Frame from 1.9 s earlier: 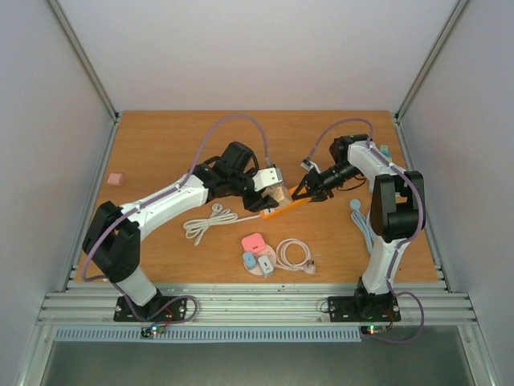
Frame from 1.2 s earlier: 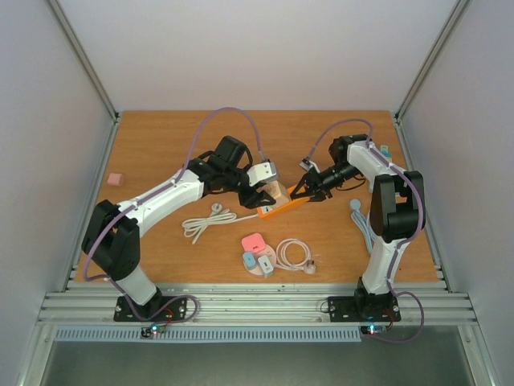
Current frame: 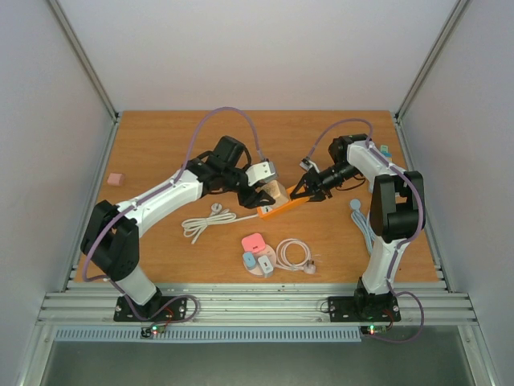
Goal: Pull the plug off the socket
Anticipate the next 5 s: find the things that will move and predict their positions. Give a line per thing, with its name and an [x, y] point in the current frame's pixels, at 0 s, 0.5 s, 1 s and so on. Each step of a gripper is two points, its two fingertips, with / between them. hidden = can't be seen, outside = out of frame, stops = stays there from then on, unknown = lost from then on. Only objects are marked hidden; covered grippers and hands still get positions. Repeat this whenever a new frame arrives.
beige cube adapter: [275, 193] [273, 194] [260, 181] hidden hidden [113, 194] [115, 194] [116, 194] [116, 194] hidden [116, 194]
robot's left gripper: [272, 185]/[275, 201] [273, 190]/[276, 206] [263, 179]/[268, 195] [195, 156]/[207, 170] [130, 178]/[143, 189] [108, 187]/[121, 198] [109, 189]/[121, 200] [110, 189]/[123, 199] [109, 189]/[129, 204] [103, 183]/[127, 199] [113, 174]/[138, 190]

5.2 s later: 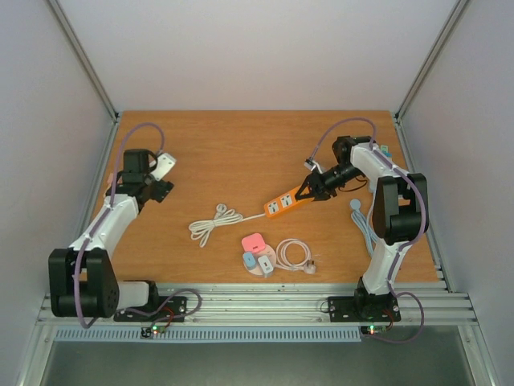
orange power strip: [288, 201] [286, 195] [285, 194] [286, 194] [282, 193] [252, 182] [218, 176] [187, 172] [159, 169] [154, 170] [153, 170]
robot's left gripper: [140, 164]/[163, 183] [229, 164]/[242, 192] [277, 184]/[282, 213] [281, 190]/[284, 208] [280, 191]/[283, 204] [262, 189]/[266, 202] [217, 173]/[227, 182] [178, 168]/[190, 173] [155, 169]/[168, 172] [146, 167]/[161, 171] [138, 161]/[165, 167]

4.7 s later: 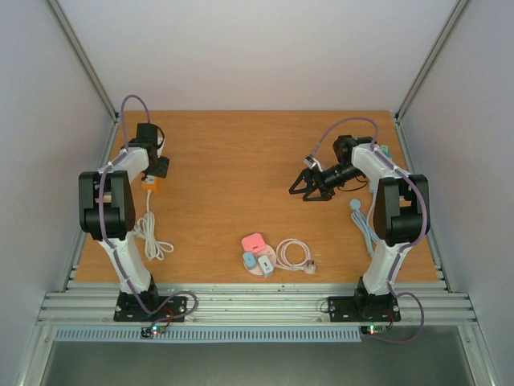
light blue power strip: [378, 169] [378, 169] [378, 169] [378, 169] [378, 169] [377, 169] [358, 166] [322, 168] [295, 187] [284, 217] [281, 221]
green plug adapter: [383, 150] hidden hidden [383, 150] hidden hidden hidden [319, 146] [286, 168] [271, 201] [269, 204]
teal plug adapter: [382, 158] hidden hidden [382, 158] hidden hidden hidden [324, 155] [296, 176] [283, 206] [281, 209]
yellow cube adapter: hidden hidden [381, 169] [381, 169] [380, 169] [378, 168] [360, 164] [329, 166] [305, 183] [295, 210] [293, 213]
robot's left gripper: [143, 166]/[162, 170] [139, 159]/[166, 165] [174, 147]/[199, 160] [189, 158]/[211, 172] [194, 160]/[215, 175] [195, 161]/[216, 176] [196, 162]/[217, 177] [205, 161]/[222, 178] [233, 162]/[240, 190] [255, 180]/[254, 211] [265, 194]/[263, 215]
robot's right gripper: [293, 197]/[301, 194] [296, 197]/[306, 191] [340, 178]/[363, 167] [369, 177]/[395, 171] [373, 170]/[396, 165] [370, 172]/[388, 168] [365, 171]/[381, 166] [328, 170]/[339, 157] [308, 190]/[310, 170] [299, 222]/[294, 202] [296, 226]/[290, 207]

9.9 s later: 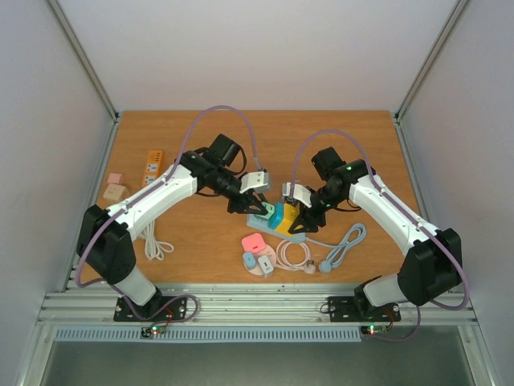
robot's left gripper: [269, 205]/[268, 212] [269, 200]/[268, 206] [269, 204]/[268, 211] [267, 198]/[267, 204] [270, 203]/[270, 209] [268, 197]/[268, 203] [270, 202]/[270, 209] [269, 198]/[270, 204] [269, 203]/[269, 210] [270, 202]/[269, 208] [275, 197]/[275, 204]

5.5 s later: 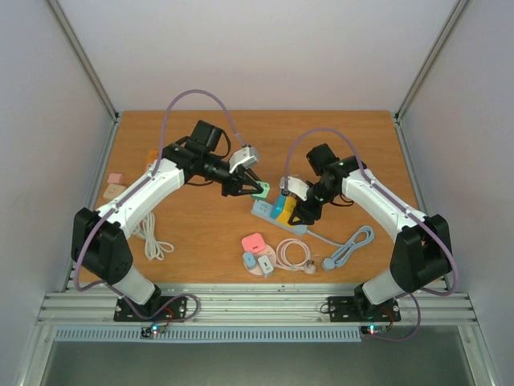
light blue power strip: [279, 218] [288, 210] [300, 204] stops
green plug adapter: [260, 191] [257, 184] [256, 179] [258, 181] [261, 184] [268, 196] [271, 202] [273, 204] [274, 206] [304, 190] [347, 167]
teal plug adapter: [279, 207] [286, 199] [296, 193] [297, 194] [297, 195] [297, 195] [297, 195] hidden hidden hidden [297, 195]
yellow cube adapter: [290, 211] [297, 204] [305, 199] stops
robot's left gripper: [263, 184]/[263, 190] [258, 173]/[261, 178] [257, 174]/[261, 179] [260, 173]/[262, 179] [262, 176]/[264, 182] [271, 191]/[270, 198] [274, 195]/[273, 201] [277, 197]/[276, 204] [277, 200]/[276, 205] [267, 179]/[268, 202] [245, 181]/[250, 204]
robot's right gripper: [292, 223]/[290, 205] [301, 208]/[303, 190] [306, 211]/[309, 195] [306, 211]/[310, 194] [302, 211]/[307, 186] [287, 214]/[284, 195] [282, 213]/[278, 198] [278, 215]/[275, 203] [276, 216]/[274, 208] [284, 207]/[283, 200] [349, 175]/[353, 174]

